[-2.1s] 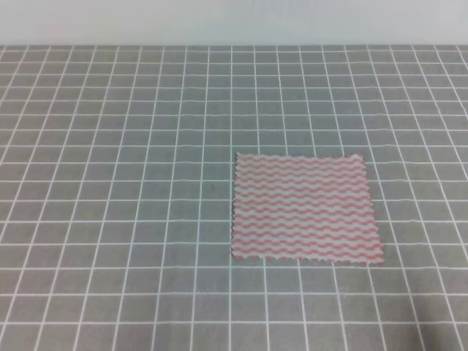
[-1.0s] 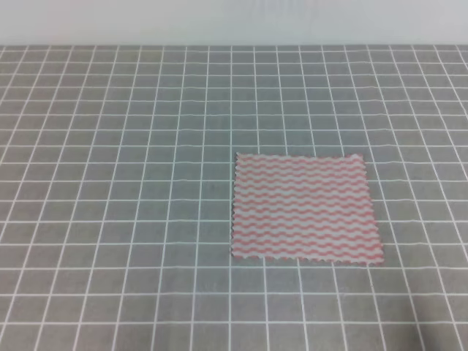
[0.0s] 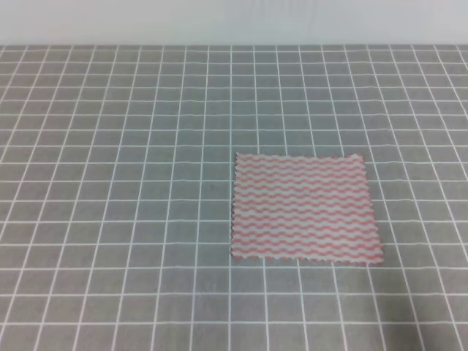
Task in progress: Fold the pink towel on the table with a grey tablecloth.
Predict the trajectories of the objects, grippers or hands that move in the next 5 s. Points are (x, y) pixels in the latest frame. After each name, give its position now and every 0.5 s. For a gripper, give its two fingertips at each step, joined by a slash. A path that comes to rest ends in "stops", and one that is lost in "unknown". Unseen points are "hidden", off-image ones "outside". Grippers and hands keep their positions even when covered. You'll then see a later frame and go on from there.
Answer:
left gripper: outside outside outside (34, 172)/(36, 184) (81, 163)/(82, 175) (148, 180)/(147, 191) (159, 175)/(157, 185) (161, 183)/(159, 193) stops
right gripper: outside outside outside (438, 215)/(449, 243) (402, 203)/(407, 224) (391, 223)/(408, 239) (374, 221)/(391, 245) (366, 224)/(379, 251) (362, 224)/(375, 251) (359, 223)/(371, 251) (357, 226)/(369, 250)

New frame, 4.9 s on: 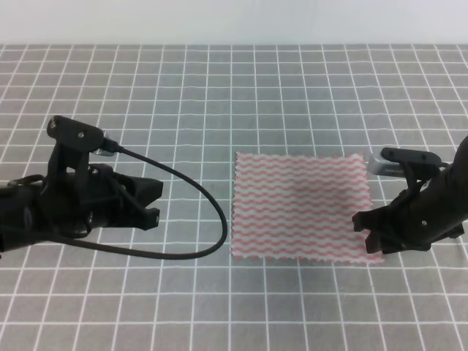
pink and white zigzag towel: (304, 208) (304, 208) (304, 208) (304, 208) (304, 208) (304, 208) (302, 207) (300, 205) (297, 202) (295, 200) (294, 198)
left gripper: (163, 185)/(162, 195) (163, 185)/(162, 195) (163, 185)/(162, 195) (163, 185)/(162, 195) (163, 185)/(162, 195) (163, 185)/(162, 195) (173, 185)/(173, 194) (197, 184)/(198, 191) (227, 214)/(230, 219) (248, 241)/(253, 247) (251, 242)/(259, 254)
right gripper: (355, 223)/(369, 252) (365, 236)/(369, 244) (362, 229)/(366, 238) (364, 236)/(368, 245) (366, 243)/(370, 252) (367, 244)/(370, 252) (365, 234)/(368, 240) (359, 220)/(362, 227) (356, 208)/(359, 215) (355, 198)/(358, 205) (354, 190)/(357, 197)

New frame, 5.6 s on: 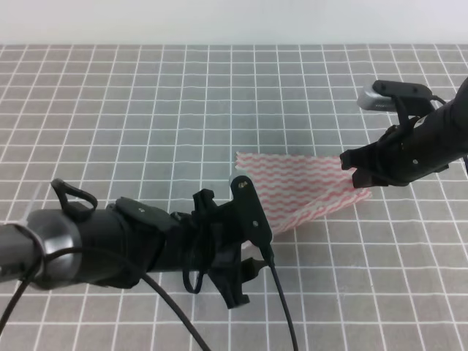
pink and white zigzag towel: (293, 196) (293, 196) (293, 196) (293, 196) (293, 196) (293, 196) (294, 195) (295, 193) (298, 190) (300, 187) (301, 187)
left gripper: (254, 244)/(265, 263) (247, 244)/(253, 255) (243, 243)/(246, 249) (246, 239)/(249, 247) (257, 228)/(268, 243) (249, 239)/(263, 257) (248, 240)/(257, 253) (254, 228)/(257, 233) (257, 210)/(260, 216) (262, 191)/(265, 196) (262, 187)/(265, 193)
right gripper: (352, 181)/(355, 187) (352, 181)/(355, 187) (352, 181)/(355, 188) (352, 182)/(355, 189) (352, 181)/(355, 188) (352, 181)/(355, 187) (353, 181)/(356, 187) (354, 182)/(357, 188) (360, 188)/(363, 195) (364, 192)/(367, 198) (363, 193)/(366, 199)

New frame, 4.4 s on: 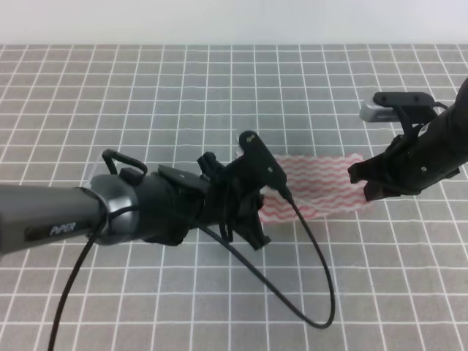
pink and white zigzag towel: (300, 188) (301, 187) (302, 187) (303, 185) (303, 183) (303, 183) (303, 181) stops
left gripper: (260, 196)/(263, 202) (262, 188)/(265, 193) (261, 184)/(264, 190) (258, 179)/(261, 185) (257, 173)/(260, 179) (259, 171)/(262, 177) (258, 169)/(261, 175) (257, 162)/(260, 167) (257, 160)/(261, 167) (254, 162)/(262, 173) (251, 155)/(259, 165)
right gripper: (364, 193)/(367, 200) (363, 192)/(366, 199) (362, 194)/(365, 200) (362, 189)/(365, 196) (361, 185)/(364, 191) (360, 183)/(363, 189) (360, 178)/(363, 184) (359, 174)/(362, 181) (357, 179)/(360, 185) (357, 176)/(360, 183) (355, 165)/(360, 173)

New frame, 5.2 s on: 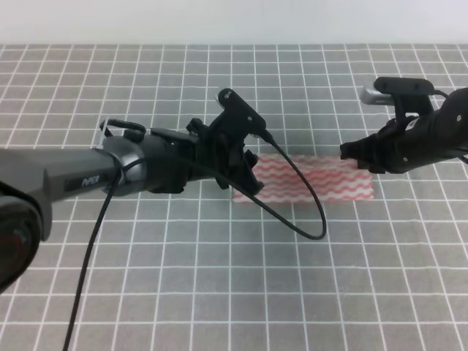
pink and white zigzag towel: (302, 178) (302, 179) (302, 179) (302, 179) (302, 179) (302, 179) (302, 179) (300, 178) (293, 177) (284, 177) (277, 178)
left gripper: (249, 151)/(257, 159) (247, 150)/(254, 158) (249, 154)/(256, 162) (254, 162)/(260, 169) (258, 170)/(263, 177) (258, 179)/(263, 184) (259, 178)/(263, 184) (259, 178)/(263, 184) (259, 178)/(263, 184) (255, 156)/(259, 161) (247, 120)/(251, 126)
right gripper: (354, 159)/(360, 168) (349, 160)/(358, 169) (349, 165)/(357, 173) (352, 171)/(357, 179) (353, 177)/(356, 185) (349, 180)/(352, 190) (348, 177)/(351, 184) (347, 165)/(350, 172) (330, 150)/(333, 158) (309, 147)/(312, 154) (290, 152)/(293, 159)

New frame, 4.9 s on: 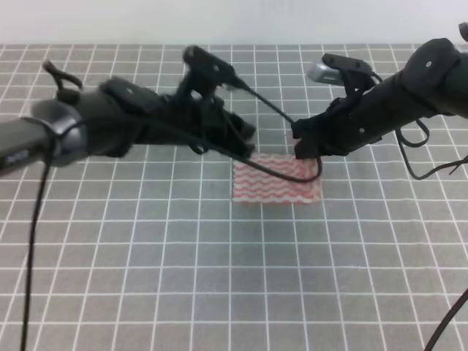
pink and white zigzag towel: (278, 178) (272, 178) (268, 178) stops
left gripper: (250, 126)/(254, 131) (235, 99)/(238, 105) (236, 99)/(239, 105) (236, 99)/(239, 105) (236, 99)/(239, 105) (233, 98)/(236, 104) (231, 110)/(234, 116) (241, 141)/(242, 148) (251, 172)/(250, 180) (253, 188)/(251, 196) (251, 194)/(247, 203)
right gripper: (295, 151)/(298, 159) (273, 155)/(276, 162) (250, 162)/(252, 169) (249, 162)/(252, 169) (245, 163)/(247, 170) (241, 159)/(244, 168) (244, 157)/(247, 166) (258, 157)/(261, 166) (273, 157)/(276, 165) (280, 162)/(284, 169) (283, 169)/(287, 176)

